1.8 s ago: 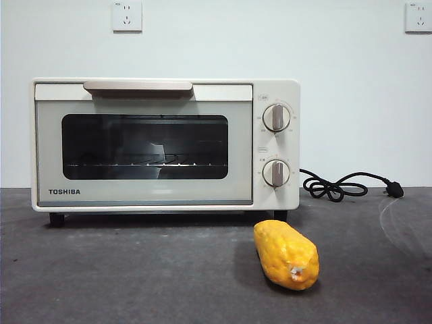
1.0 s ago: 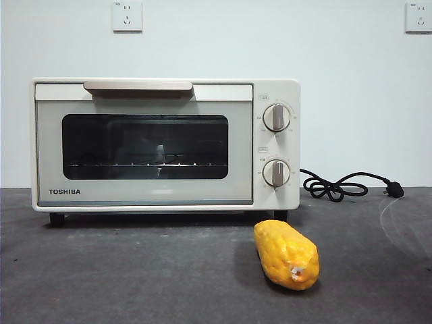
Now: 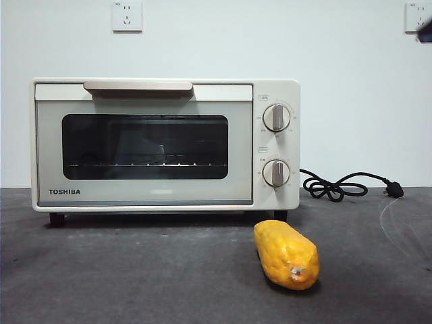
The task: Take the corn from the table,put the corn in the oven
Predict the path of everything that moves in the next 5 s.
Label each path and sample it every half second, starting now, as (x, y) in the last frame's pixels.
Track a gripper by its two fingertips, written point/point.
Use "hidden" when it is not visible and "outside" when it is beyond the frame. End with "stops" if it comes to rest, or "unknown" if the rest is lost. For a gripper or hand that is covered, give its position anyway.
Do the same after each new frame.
yellow corn cob: (286, 254) (286, 254) (286, 254) (286, 254) (247, 191) (242, 103) (272, 41) (274, 34) (274, 34) (255, 20) (210, 6)
oven door with glass window: (144, 144) (144, 144) (144, 144) (144, 144) (144, 144) (144, 144) (144, 144) (143, 144) (137, 149) (135, 197) (135, 220)
left gripper: outside outside outside outside outside (88, 40)/(89, 36) (120, 66)/(122, 61) (125, 81)/(128, 77) (129, 87)/(132, 83) outside outside
right gripper: (419, 38)/(431, 57) (339, 98)/(379, 116) (271, 169)/(335, 182) (252, 239)/(312, 237) (215, 181)/(263, 177) (213, 91)/(254, 87) (242, 31)/(284, 27) (245, 24)/(287, 22) (245, 24)/(287, 22) outside outside

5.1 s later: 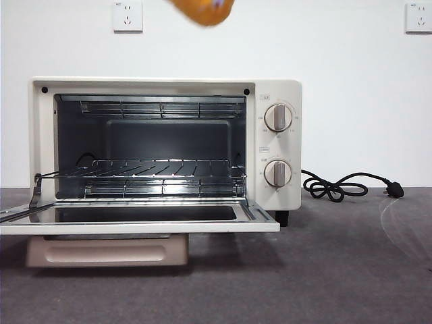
yellow corn cob: (196, 3) (155, 31) (153, 108) (154, 141) (150, 155) stops
right gripper: outside (133, 19)/(164, 22) (141, 110)/(157, 98) (148, 148)/(139, 134) (139, 161)/(119, 138) (111, 128)/(85, 110) (133, 28)/(124, 23) (188, 3)/(177, 2) (266, 11)/(257, 8) (311, 16)/(303, 11) (311, 16)/(303, 11)

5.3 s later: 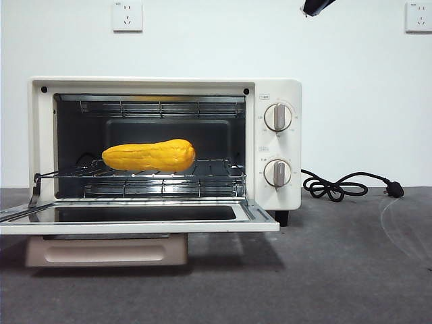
yellow corn cob: (150, 157) (150, 157) (151, 154) (153, 147) (156, 143) (159, 145) (161, 150) stops
oven door with glass window: (135, 221) (135, 221) (134, 213) (134, 179) (136, 152) (140, 144) (144, 144) stops
left gripper: outside outside outside (13, 168)/(15, 163) (19, 156)/(21, 151) (29, 133)/(31, 129) (35, 105)/(36, 101) (30, 63)/(31, 60) (13, 16)/(15, 12) outside outside

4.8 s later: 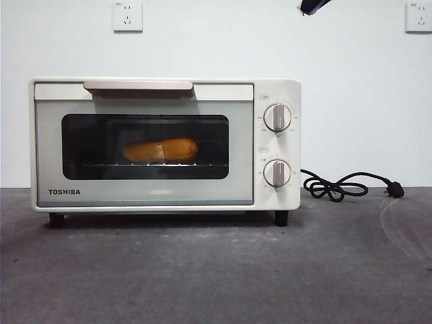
right gripper: (308, 14)/(300, 9) (308, 14)/(300, 9) (308, 14)/(300, 9) (308, 14)/(300, 10) (309, 15)/(301, 10) (310, 15)/(302, 11) (310, 16)/(302, 11) (310, 16)/(302, 11) (310, 16)/(302, 11) (318, 25)/(310, 20) (343, 59)/(337, 54)

